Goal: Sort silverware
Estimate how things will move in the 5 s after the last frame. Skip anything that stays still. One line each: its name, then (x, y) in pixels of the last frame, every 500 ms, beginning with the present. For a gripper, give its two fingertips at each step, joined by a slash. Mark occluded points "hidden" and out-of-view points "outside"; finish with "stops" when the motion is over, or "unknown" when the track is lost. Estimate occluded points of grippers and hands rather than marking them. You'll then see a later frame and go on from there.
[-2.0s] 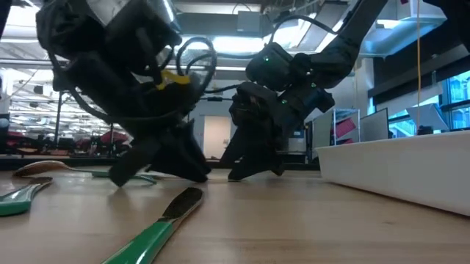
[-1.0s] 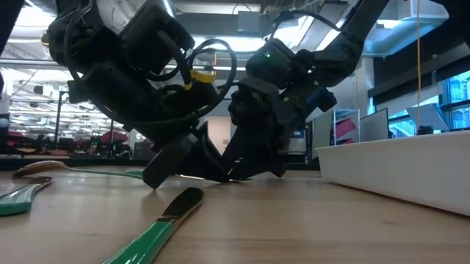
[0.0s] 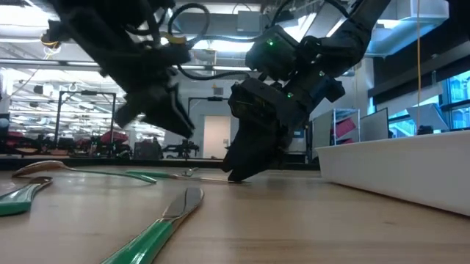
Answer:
green-handled gold knife: (185, 177) (185, 177) (206, 178) (206, 178) (197, 178) (197, 178) (197, 179) (198, 179) (198, 179) (181, 175) (181, 175)
green-handled gold spoon: (84, 172) (98, 171) (129, 172) (129, 172) (124, 172) (125, 172) (128, 172) stops
robot's left gripper: (193, 130)/(192, 135) (174, 175)/(171, 177) (205, 205)/(205, 205) (207, 204)/(207, 204) (203, 177)/(203, 177) (184, 191)/(184, 191) (191, 197)/(191, 197) (194, 197)/(194, 197) (199, 202)/(199, 202) (208, 208)/(208, 208) (212, 207)/(212, 207)
robot's right gripper: (232, 193)/(239, 202) (225, 184)/(231, 196) (225, 177)/(231, 194) (216, 181)/(228, 196) (213, 184)/(226, 198) (210, 183)/(223, 196) (205, 176)/(216, 192) (204, 174)/(215, 190) (203, 174)/(215, 190) (198, 160)/(209, 182) (211, 166)/(221, 185)

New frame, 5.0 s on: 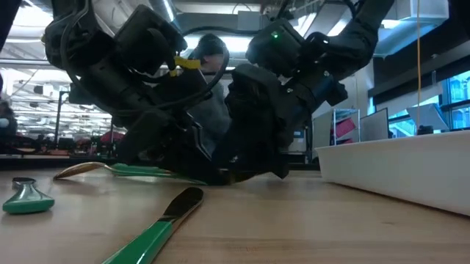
green-handled gold knife: (181, 175) (181, 174) (178, 173) (175, 173) (174, 174) (174, 174) (173, 173) (172, 171) (171, 170) (178, 155) (219, 85)
green-handled gold spoon: (129, 173) (129, 173) (116, 173) (103, 172) stops
robot's left gripper: (212, 207)/(212, 207) (212, 206)/(212, 206) (196, 178)/(194, 180) (149, 164)/(139, 171) (152, 179)/(145, 185) (160, 177)/(153, 183) (159, 179)/(149, 185) (144, 189)/(141, 190) (139, 191)/(139, 191) (153, 181)/(153, 181) (215, 105)/(216, 104)
robot's right gripper: (211, 166)/(221, 185) (229, 207)/(233, 209) (237, 211)/(237, 211) (235, 209)/(235, 209) (233, 208)/(233, 208) (232, 208)/(232, 208) (232, 207)/(232, 207) (230, 197)/(230, 197) (226, 189)/(229, 190) (280, 131)/(285, 129) (357, 137)/(360, 135)

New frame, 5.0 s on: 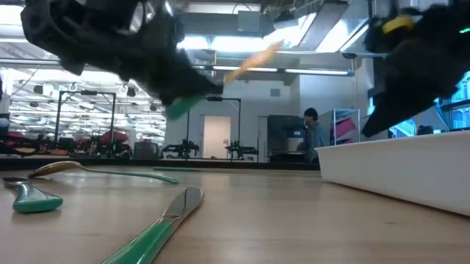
green-handled gold knife: (222, 81) (224, 12) (205, 2) (211, 3) (226, 5) (296, 13) (423, 29) (466, 60) hidden hidden hidden
robot's left gripper: (219, 95)/(219, 95) (231, 17)/(231, 16) outside outside outside (223, 79)/(222, 71) (220, 88)/(220, 81) (213, 101)/(211, 96) (212, 106)/(211, 104) (211, 125)/(210, 124) (212, 124)/(211, 123)
robot's right gripper: (358, 136)/(361, 135) (314, 65)/(325, 75) outside outside outside outside (421, 40)/(421, 40) outside outside outside outside

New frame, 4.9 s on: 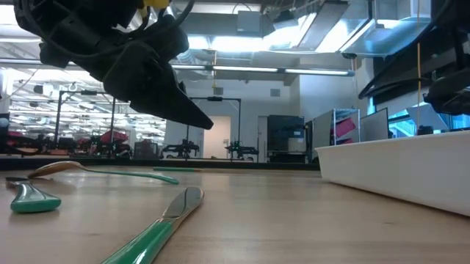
robot's left gripper: (211, 125)/(210, 124) (231, 94)/(235, 87) (227, 101)/(232, 96) (219, 103)/(222, 100) (232, 112)/(240, 109) (220, 144)/(221, 147) (201, 156)/(199, 155) (198, 168)/(197, 167) (207, 172)/(207, 172) (209, 178)/(210, 178) (210, 179)/(216, 177)
robot's right gripper: outside (414, 97)/(422, 104) (335, 76)/(335, 80) (302, 79)/(303, 80) (303, 93)/(300, 94) (290, 92)/(292, 97) (291, 93)/(294, 101) (288, 91)/(293, 99) (289, 90)/(294, 99) (301, 87)/(300, 99) (303, 90)/(299, 98)

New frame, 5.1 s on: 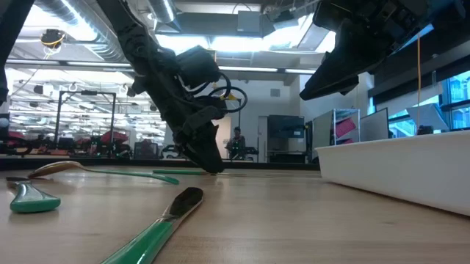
green-handled gold knife: (202, 173) (199, 176) (189, 177) (191, 177) (199, 178) (207, 179) (210, 178) (210, 178) (213, 178) (225, 177) (238, 176)
robot's left gripper: (210, 180)/(216, 178) (231, 166)/(236, 164) (241, 129)/(232, 131) (229, 142)/(210, 148) (215, 176)/(197, 182) (219, 178)/(218, 178) (229, 144)/(229, 144) (225, 139)/(208, 146) (217, 175)/(195, 184) (268, 124)/(260, 129) (240, 156)/(235, 157)
robot's right gripper: (302, 90)/(299, 98) (297, 85)/(297, 94) (293, 84)/(295, 90) (292, 83)/(294, 90) (290, 82)/(293, 87) (288, 78)/(292, 85) stops

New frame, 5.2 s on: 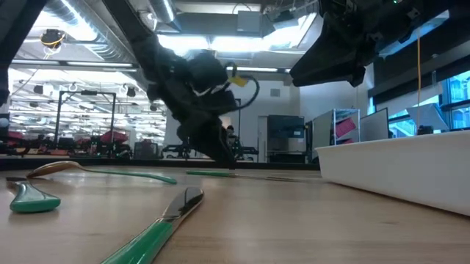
robot's left gripper: (235, 167)/(232, 167) (229, 190)/(226, 191) (223, 197)/(223, 197) (233, 179)/(233, 178) (244, 165)/(244, 165) (251, 140)/(251, 140) (239, 125)/(239, 125) (236, 132)/(237, 130) (240, 142)/(245, 136) (239, 177)/(244, 178) (246, 170)/(249, 169)
robot's right gripper: (287, 76)/(291, 84) (287, 76)/(291, 84) (314, 56)/(313, 68) (323, 49)/(322, 61) (323, 48)/(322, 61) (322, 49)/(321, 61) (322, 49)/(321, 61) (318, 49)/(318, 60) stops

